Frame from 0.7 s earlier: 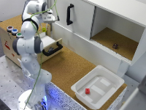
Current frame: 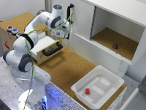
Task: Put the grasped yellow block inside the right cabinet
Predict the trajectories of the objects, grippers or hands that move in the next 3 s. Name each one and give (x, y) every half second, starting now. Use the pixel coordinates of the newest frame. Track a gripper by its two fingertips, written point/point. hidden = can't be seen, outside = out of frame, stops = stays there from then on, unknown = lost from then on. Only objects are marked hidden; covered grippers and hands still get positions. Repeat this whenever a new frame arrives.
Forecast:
yellow block: (59, 38) hidden hidden (89, 47) (95, 46) (100, 44) (104, 42)
gripper: (61, 35)/(58, 34) (73, 41)/(70, 40) (84, 46)/(81, 45) (92, 47)/(88, 46) (97, 44)/(94, 43) (103, 41)/(100, 40) (106, 41)/(103, 40)

